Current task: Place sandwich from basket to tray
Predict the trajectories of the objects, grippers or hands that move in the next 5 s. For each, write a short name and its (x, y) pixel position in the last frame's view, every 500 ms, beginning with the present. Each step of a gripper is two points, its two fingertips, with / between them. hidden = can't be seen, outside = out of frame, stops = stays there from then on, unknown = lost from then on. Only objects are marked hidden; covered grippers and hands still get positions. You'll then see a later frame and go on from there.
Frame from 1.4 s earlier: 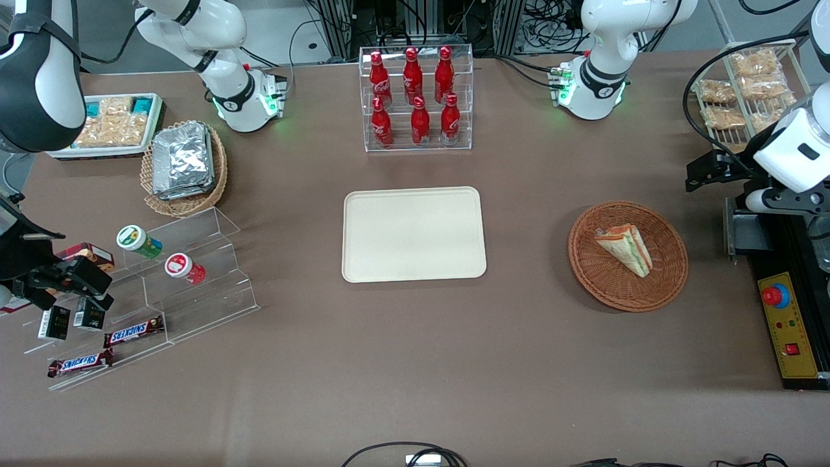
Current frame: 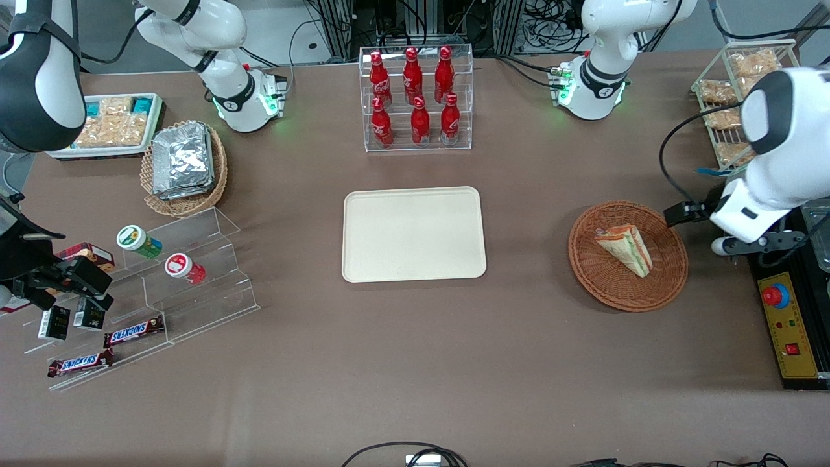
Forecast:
wrapped triangular sandwich: (626, 248) (626, 248) (626, 248) (626, 248) (628, 247) (630, 245) (616, 244) (572, 245) (514, 236) (475, 229) (466, 228)
gripper: (670, 222)/(714, 217) (647, 236)/(682, 221) (634, 244)/(661, 223) (624, 249)/(646, 227) (616, 249)/(635, 228) (622, 247)/(630, 237) (628, 235)/(634, 231) (571, 230)/(579, 228) (508, 214)/(516, 214) (473, 210)/(480, 211) (451, 211)/(458, 211)

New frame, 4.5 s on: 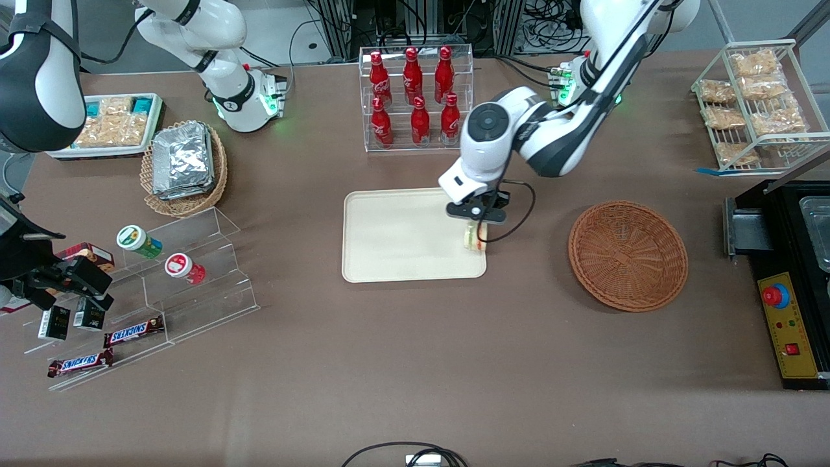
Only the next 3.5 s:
wrapped triangular sandwich: (476, 230) (467, 228) (458, 226) (450, 223) hidden (449, 221) stops
gripper: (475, 210)/(482, 211) (452, 211)/(459, 211) (447, 213)/(457, 214) (433, 220)/(464, 222) (443, 245)/(479, 240) (496, 268)/(535, 251) (548, 268)/(589, 250) (640, 226)/(690, 216)

